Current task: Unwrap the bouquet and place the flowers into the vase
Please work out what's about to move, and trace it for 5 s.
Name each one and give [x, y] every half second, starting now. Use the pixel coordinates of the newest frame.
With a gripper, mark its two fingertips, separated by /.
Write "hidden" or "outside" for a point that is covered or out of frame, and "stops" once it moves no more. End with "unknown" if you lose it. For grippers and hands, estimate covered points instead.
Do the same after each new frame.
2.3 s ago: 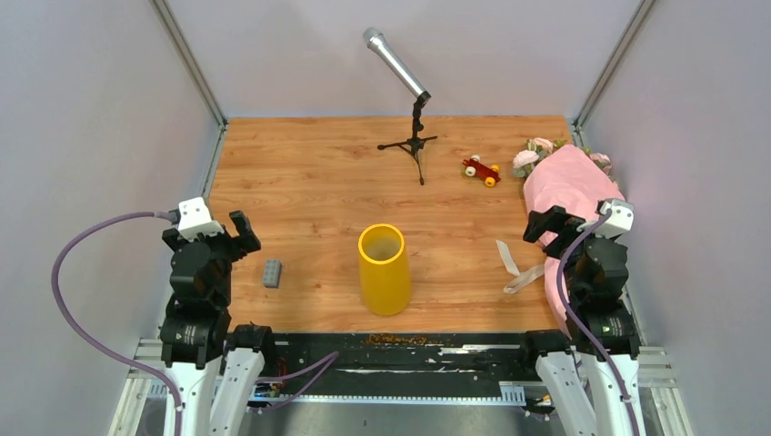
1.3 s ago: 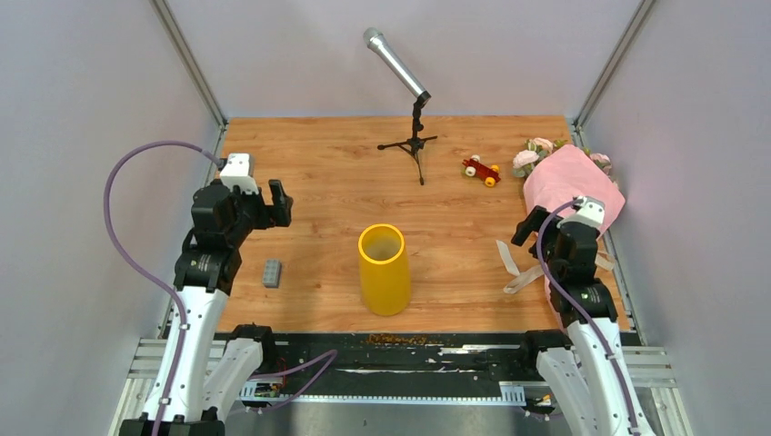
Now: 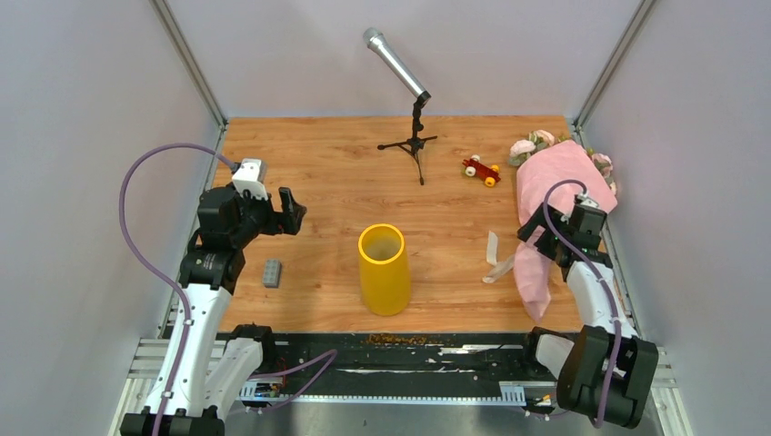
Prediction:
pink wrapped flower bouquet: [559, 205] [557, 204] [557, 202] [557, 197] [558, 189] [552, 166] [521, 120] [462, 87] [421, 78] [420, 77] [429, 81]
cream ribbon: [511, 257] [502, 247] [502, 246] [502, 243] [504, 238] [501, 229] [475, 210] [429, 180] [404, 166] [407, 164] [413, 168]
robot's left gripper: [271, 204]/[304, 208] [272, 205]/[305, 209] [274, 206]/[306, 210] [275, 207]/[307, 211] [276, 208]/[308, 211] [297, 212]/[328, 218] [328, 196]/[352, 206] [406, 198]/[426, 215] [406, 188]/[426, 203] [407, 190]/[430, 204] [431, 201]/[438, 208]
robot's right gripper: [522, 230]/[551, 249] [524, 233]/[555, 252] [520, 237]/[548, 256] [521, 232]/[544, 249] [533, 228]/[536, 231] [525, 221]/[527, 222] [507, 196]/[509, 196] [439, 168]/[440, 167] [410, 155]/[412, 154] [413, 152]/[415, 150] [422, 158]/[423, 156]

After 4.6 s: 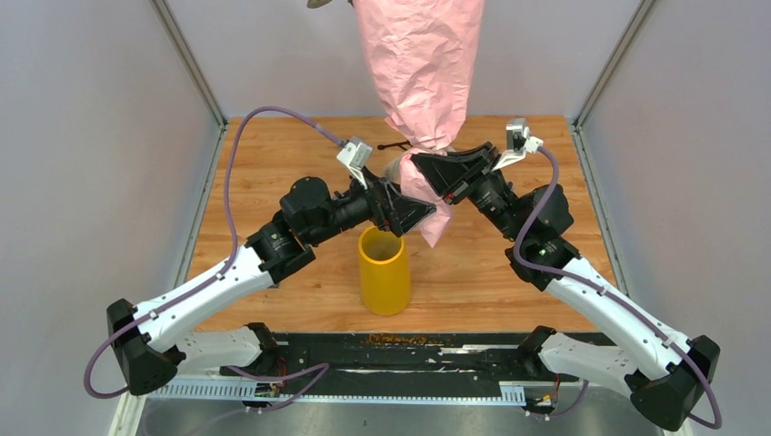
pink wrapped flower bouquet: [420, 77] [430, 82] [405, 89] [289, 155] [259, 189] [267, 206] [277, 193] [279, 189] [280, 189] [284, 187] [294, 188]
cream ribbon: [408, 164] [414, 169] [410, 156] [364, 201] [339, 236] [325, 262] [316, 244] [313, 239] [313, 243] [316, 239] [327, 237]
robot's left gripper: [412, 191]/[435, 206] [434, 205]/[437, 208] [424, 207]/[424, 207] [389, 176]/[389, 176] [351, 213]/[351, 213] [348, 240]/[354, 242] [330, 238]/[359, 244] [303, 237]/[333, 229] [302, 231]/[330, 219] [317, 221]/[331, 216] [352, 213]/[359, 213]
robot's right gripper: [414, 153]/[416, 151] [422, 159]/[423, 157] [431, 173]/[444, 166] [457, 180]/[484, 177] [455, 200]/[484, 199] [430, 223]/[461, 216] [429, 232]/[460, 223] [435, 237]/[466, 227] [439, 245]/[470, 235] [437, 248]/[468, 238] [437, 253]/[468, 244]

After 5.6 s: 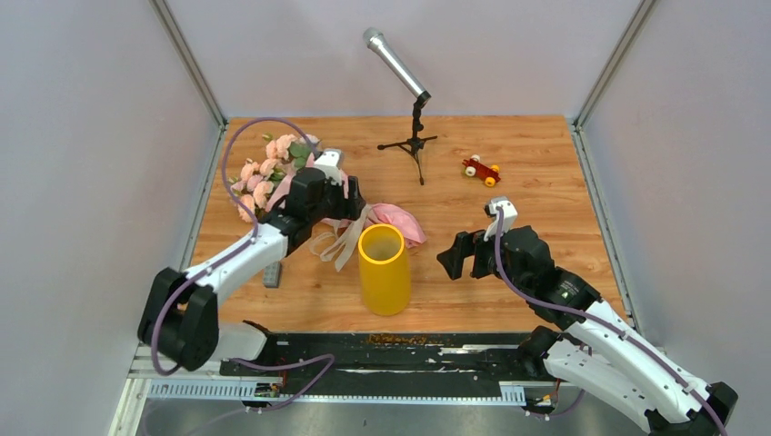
robot's left gripper: [340, 198]/[364, 202] [333, 241]/[353, 243] [335, 263]/[350, 264] [333, 264]/[346, 265] [334, 261]/[347, 262] [336, 259]/[347, 259] [342, 259]/[342, 259] [343, 258]/[350, 258] [344, 249]/[359, 250] [348, 243]/[363, 244] [355, 244]/[355, 244]

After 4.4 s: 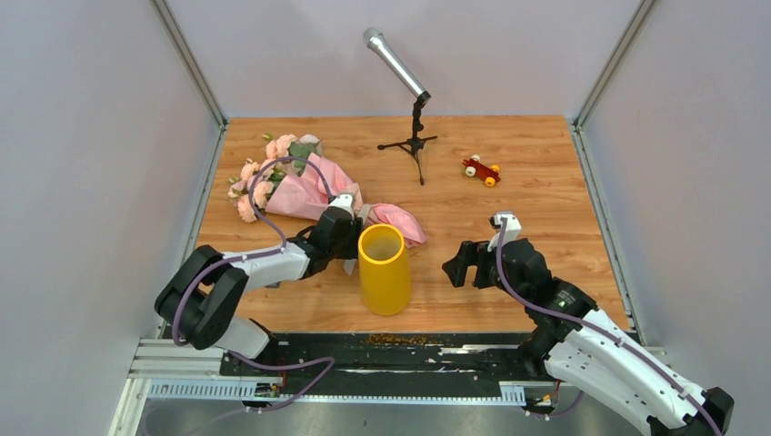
robot's left gripper: [349, 244]/[364, 245] [353, 244]/[357, 245] [359, 233]/[359, 233] [366, 226]/[366, 226] [379, 206]/[379, 206] [382, 210]/[382, 210] [368, 201]/[368, 201] [368, 197]/[368, 197] [367, 196]/[367, 196] [349, 201]/[371, 198] [319, 243]/[346, 238]
robot's right gripper: [444, 266]/[474, 261] [444, 266]/[475, 261] [444, 263]/[475, 258] [415, 225]/[446, 216] [386, 212]/[410, 202] [374, 219]/[395, 207] [367, 222]/[386, 211] [354, 223]/[373, 213] [361, 208]/[363, 207] [375, 210]/[376, 209] [388, 203]/[390, 203]

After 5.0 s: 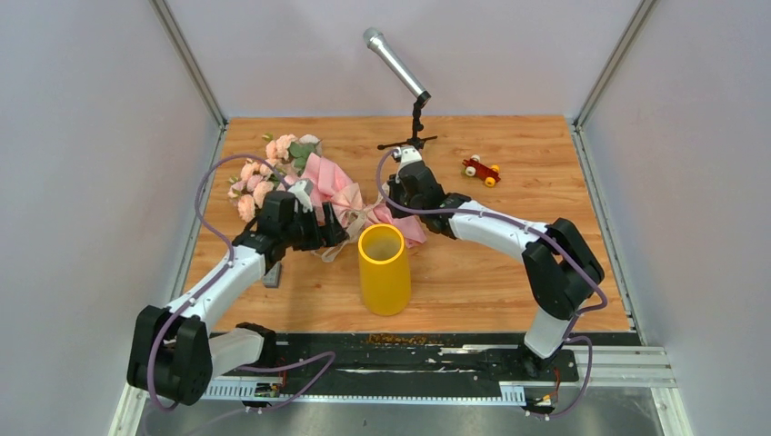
cream ribbon: [349, 224] [351, 222] [353, 220] [353, 220] [354, 217] [354, 210] stops
robot's left gripper: [320, 239]/[347, 235] [303, 255]/[332, 250] [313, 258]/[331, 254] [324, 253]/[324, 253] [333, 226]/[333, 226] [347, 185]/[347, 185] [342, 181]/[353, 181] [323, 172]/[352, 173] [319, 214]/[336, 212] [324, 192]/[333, 190] [327, 192]/[334, 190]

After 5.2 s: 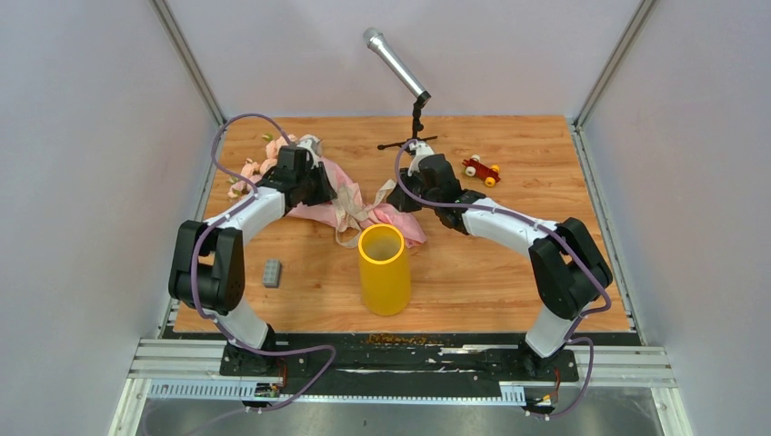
cream ribbon: [355, 210] [355, 210] [354, 212] [351, 215] [351, 217] [353, 223] [352, 231] [352, 231] [353, 228] [357, 226] [361, 224]
robot's left gripper: [329, 197]/[336, 195] [336, 199]/[337, 199] [329, 202]/[329, 202] [317, 209]/[317, 209] [307, 235]/[307, 235] [294, 236]/[294, 236] [288, 243]/[288, 243] [279, 245]/[279, 245] [265, 240]/[265, 240] [246, 243]/[246, 243] [228, 233]/[228, 233]
robot's right gripper: [389, 198]/[390, 198] [390, 197]/[391, 197] [401, 200]/[402, 199] [408, 202]/[410, 202] [425, 205]/[426, 205] [431, 203]/[433, 202] [436, 206]/[438, 206] [448, 209]/[449, 209] [465, 206]/[466, 206] [476, 211]/[478, 211] [495, 206]/[496, 206]

